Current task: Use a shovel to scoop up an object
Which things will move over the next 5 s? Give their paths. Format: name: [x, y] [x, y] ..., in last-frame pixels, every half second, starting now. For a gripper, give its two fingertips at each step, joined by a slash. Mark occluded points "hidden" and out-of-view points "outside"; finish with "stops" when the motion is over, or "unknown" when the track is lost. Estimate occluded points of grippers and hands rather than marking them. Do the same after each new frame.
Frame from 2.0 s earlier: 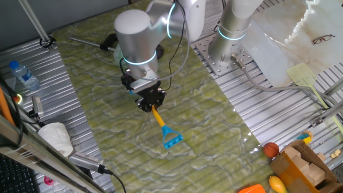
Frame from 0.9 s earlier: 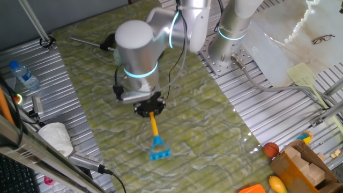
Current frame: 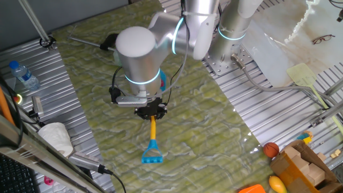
blue and yellow toy shovel: [153, 115] [155, 115] [157, 113] [159, 111] [160, 114] [162, 123] [167, 131] [174, 141] [178, 148] [179, 153] [180, 160]
red toy sweet potato: [158, 81] [166, 81] [174, 83] [182, 85] [184, 89] [188, 99] [194, 107] [200, 115] hidden hidden hidden
gripper: [155, 121]/[152, 121] [155, 121]/[152, 121] [156, 120]/[153, 119] [156, 118]/[153, 116] [156, 120]/[153, 118] [156, 129]/[154, 126] [161, 139]/[159, 136] [169, 149]/[166, 146] [173, 155]/[170, 153] [178, 161]/[175, 160] [179, 169]/[175, 168]

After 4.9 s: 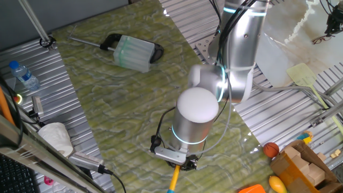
brown-framed eyeglasses: [323, 39] [323, 39] [323, 39] [323, 39] [322, 39] [322, 39] [322, 38] [322, 36] [323, 33] [323, 28] [325, 25]
gripper: [179, 168]/[176, 167] [177, 170]/[174, 169] [176, 170]/[173, 169] [176, 170]/[171, 168] [172, 165]/[167, 163] [163, 148]/[163, 148] [161, 126]/[161, 126] [164, 111]/[164, 111] [166, 103]/[166, 103] stops

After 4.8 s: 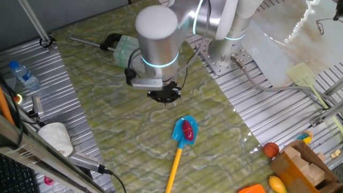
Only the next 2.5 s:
brown-framed eyeglasses: [324, 25] [326, 24] [328, 22] [330, 21] stops
gripper: [165, 104]/[165, 104] [166, 103]/[166, 103] [160, 91]/[160, 91] [153, 84]/[153, 84] [152, 71]/[152, 71] [153, 69]/[153, 69]

